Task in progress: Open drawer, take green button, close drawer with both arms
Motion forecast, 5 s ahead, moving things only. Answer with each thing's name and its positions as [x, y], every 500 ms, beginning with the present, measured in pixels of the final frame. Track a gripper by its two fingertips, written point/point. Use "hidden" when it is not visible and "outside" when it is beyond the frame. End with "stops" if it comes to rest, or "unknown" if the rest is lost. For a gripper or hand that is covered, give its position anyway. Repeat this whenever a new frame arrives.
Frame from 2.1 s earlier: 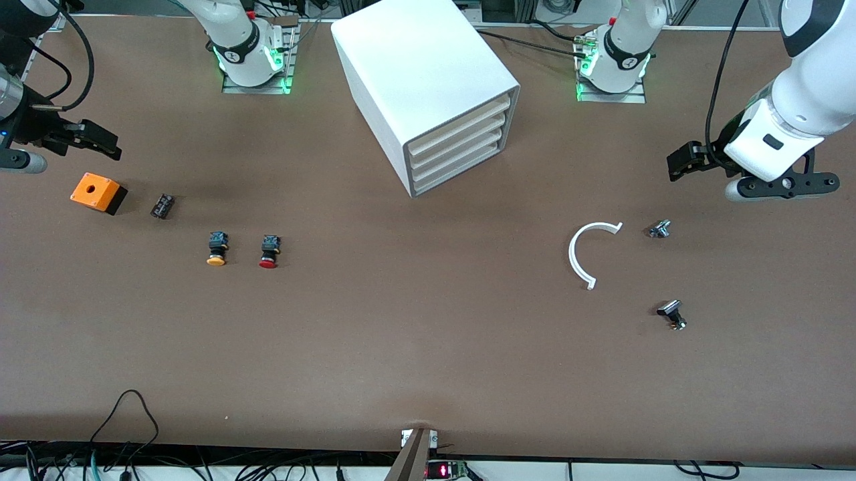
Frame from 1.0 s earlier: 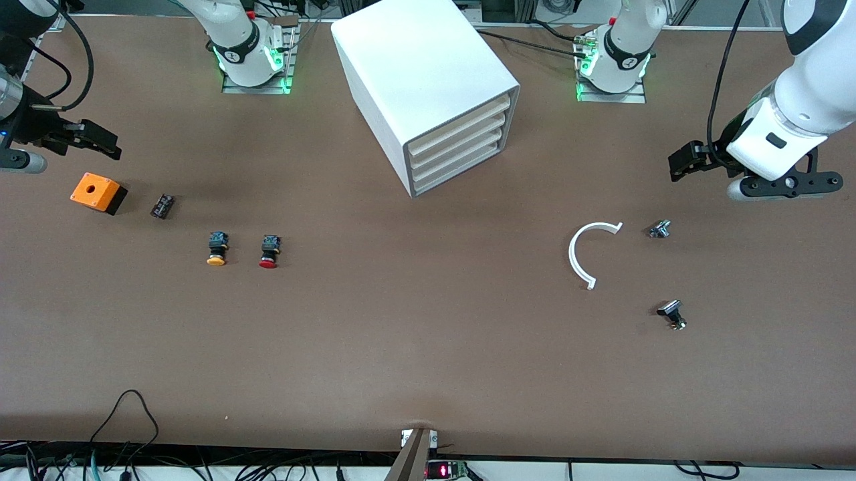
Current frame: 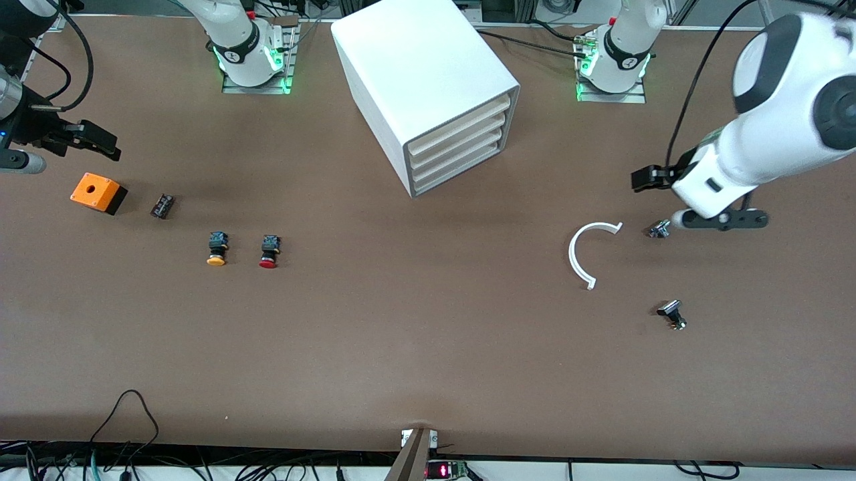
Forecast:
white drawer: [433, 131] [433, 131] [433, 131] [433, 131] [433, 131] [440, 139] [473, 180] [475, 184] stops
robot's left gripper: [636, 187]/[684, 186] [571, 205]/[606, 209] [507, 192]/[532, 194] [471, 163]/[491, 169] [463, 147]/[480, 152] [466, 153]/[473, 155] [508, 208]/[513, 210] [511, 219]/[525, 223] [584, 252]/[603, 257] [676, 217]/[714, 233] [710, 191]/[764, 197]
robot's right gripper: [67, 152]/[116, 157] [60, 166]/[110, 171] [61, 166]/[111, 171] [65, 167]/[111, 171] [77, 170]/[110, 172] [78, 170]/[111, 172] [80, 175]/[114, 178] [109, 197]/[149, 202] [149, 222]/[192, 222] [316, 254]/[358, 235] [428, 242]/[455, 209]

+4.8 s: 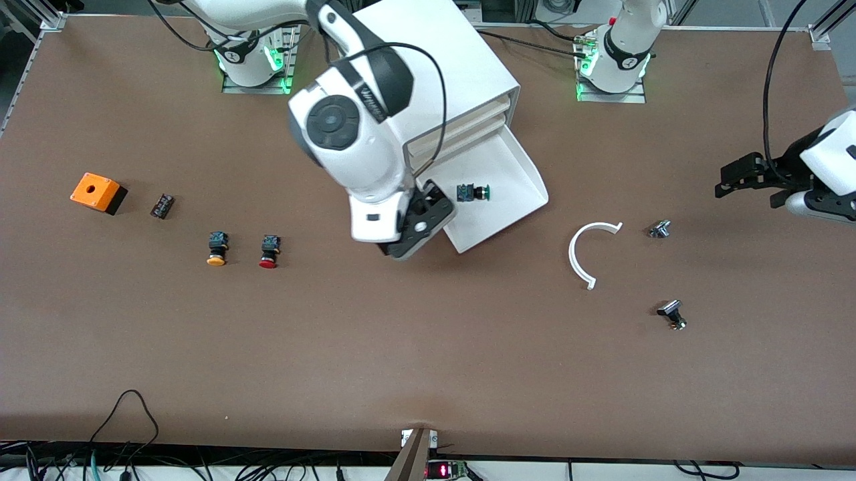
green push button: [473, 192] hidden [473, 192] [473, 192] [473, 192] [474, 192] [475, 192] [477, 193] [481, 200] [415, 256] [326, 300]
robot's left gripper: [717, 193]/[768, 202] [698, 183]/[751, 188] [709, 179]/[761, 181] [708, 179]/[760, 181] [708, 179]/[760, 181] [708, 179]/[760, 181] [708, 178]/[760, 181] [706, 177]/[758, 180] [702, 176]/[754, 180] [667, 203]/[713, 209] [572, 246]/[608, 256]
robot's right gripper: [404, 249]/[438, 219] [449, 230]/[467, 196] [465, 216]/[476, 184] [465, 208]/[472, 177] [464, 202]/[470, 172] [462, 202]/[465, 177] [466, 199]/[467, 183] [471, 201]/[473, 187] [475, 203]/[477, 190] [418, 257]/[429, 243] [310, 299]/[328, 294]

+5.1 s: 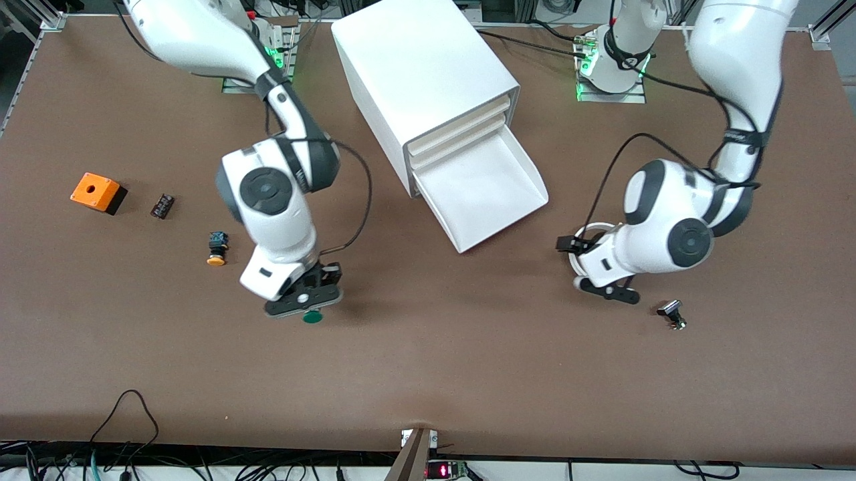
white drawer: [477, 187] [477, 187] [461, 165] [445, 143] [433, 131] stops
green push button: [312, 306] [295, 288] [270, 291] [249, 294] stops
robot's left gripper: [560, 248]/[595, 258] [502, 245]/[536, 243] [481, 229]/[513, 220] [465, 187]/[496, 176] [454, 177]/[486, 166] [559, 238]/[595, 234] [657, 202]/[702, 205] [699, 178]/[752, 181] [720, 176]/[776, 177] [700, 189]/[754, 193] [701, 189]/[755, 193]
robot's right gripper: [300, 301]/[319, 296] [288, 282]/[305, 282] [243, 294]/[260, 292] [237, 292]/[255, 289] [216, 295]/[255, 292] [198, 281]/[239, 283] [114, 239]/[161, 251] [66, 185]/[116, 196] [49, 183]/[100, 190] [59, 160]/[110, 164] [59, 163]/[109, 166]

